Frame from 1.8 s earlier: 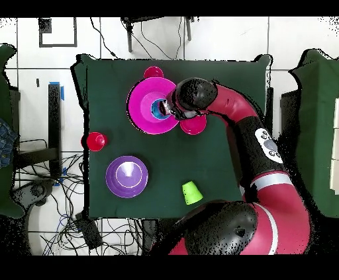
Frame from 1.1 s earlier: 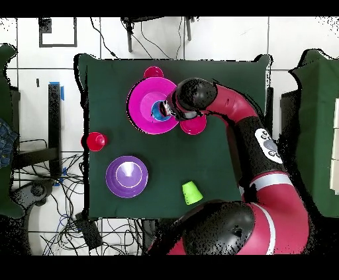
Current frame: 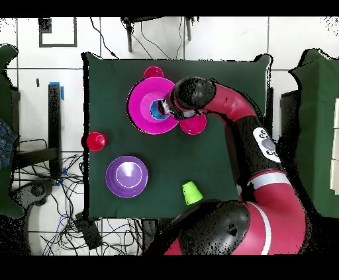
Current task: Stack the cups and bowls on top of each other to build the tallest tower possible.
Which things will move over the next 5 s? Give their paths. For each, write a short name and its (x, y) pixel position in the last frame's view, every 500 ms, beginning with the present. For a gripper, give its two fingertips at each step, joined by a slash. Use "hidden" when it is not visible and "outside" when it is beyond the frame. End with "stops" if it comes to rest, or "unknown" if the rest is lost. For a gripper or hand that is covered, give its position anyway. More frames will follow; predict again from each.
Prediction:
gripper: (165, 108)/(165, 108) (164, 109)/(164, 109) (165, 108)/(165, 108) (165, 106)/(165, 106) (159, 106)/(169, 104) (158, 103)/(168, 102) (159, 100)/(169, 99) (167, 100)/(177, 99) (174, 99)/(185, 98) (183, 100)/(194, 99) (199, 108)/(209, 107)

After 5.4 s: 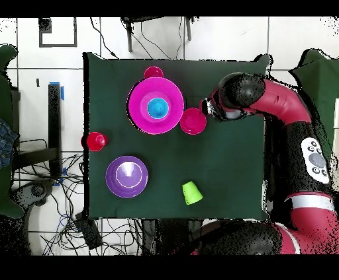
large pinkish-red cup: (193, 122) (193, 122) (193, 122) (193, 122) (193, 122) (193, 122) (193, 122) (193, 121) (195, 120) (199, 119) (208, 115)
gripper: (205, 112)/(215, 110) (203, 113)/(213, 111) (200, 114)/(210, 113) (199, 114)/(208, 113) (200, 115)/(209, 114) (198, 118)/(207, 117) (197, 118)/(206, 117) (199, 119)/(204, 118) (202, 117)/(202, 117) (207, 117)/(207, 117) (218, 116)/(218, 116)

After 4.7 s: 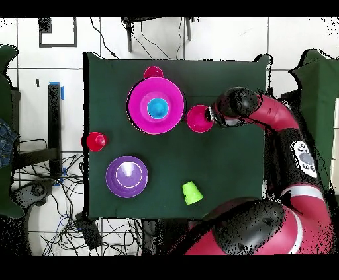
large pinkish-red cup: (200, 118) (212, 114) (211, 102) (198, 91) (185, 85) (174, 85) (163, 85) (163, 88) (166, 90) (165, 88) (163, 88)
gripper: (211, 118)/(211, 118) (223, 114)/(223, 114) (223, 102)/(223, 102) (210, 88)/(210, 88) (194, 83)/(194, 83) (186, 84)/(186, 84) (174, 85)/(174, 85) (172, 88)/(172, 88) (177, 90)/(177, 90) (176, 89)/(176, 89) (173, 88)/(173, 88)

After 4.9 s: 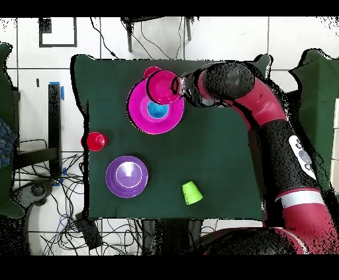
large pinkish-red cup: (164, 87) (159, 89) (155, 97) (159, 105) (164, 108) (162, 109) (162, 109) (162, 107) (161, 104) (159, 102) (158, 100)
gripper: (174, 88)/(174, 88) (169, 90)/(169, 90) (166, 98)/(166, 98) (170, 107)/(170, 107) (174, 110)/(174, 110) (173, 110)/(173, 110) (172, 110)/(172, 110) (172, 108)/(172, 108) (171, 105)/(171, 105) (170, 102)/(170, 102) (168, 100)/(168, 100)

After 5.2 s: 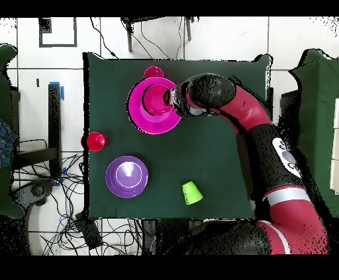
large pinkish-red cup: (157, 100) (157, 100) (157, 100) (157, 100) (157, 100) (157, 100) (157, 101) (156, 103) (155, 107) stops
gripper: (168, 100)/(168, 100) (169, 101)/(169, 101) (169, 101)/(169, 101) (169, 101)/(169, 101) (169, 101)/(169, 101) (169, 101)/(169, 101) (169, 101)/(169, 101) (167, 104)/(167, 104) (166, 108)/(166, 108) (166, 109)/(166, 109) (159, 111)/(169, 112)

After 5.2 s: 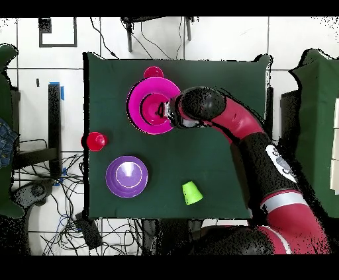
large pinkish-red cup: (156, 109) (156, 109) (156, 109) (157, 108) (163, 115) (166, 119) (167, 118) (163, 121) (156, 125) (153, 124) (151, 123)
gripper: (158, 112)/(168, 113) (158, 112)/(168, 113) (158, 112)/(168, 113) (158, 113)/(168, 113) (160, 120)/(170, 120) (164, 126)/(174, 127) (164, 126)/(173, 127) (162, 127)/(172, 127) (158, 124)/(168, 124) (152, 119)/(162, 119) (151, 110)/(161, 110)

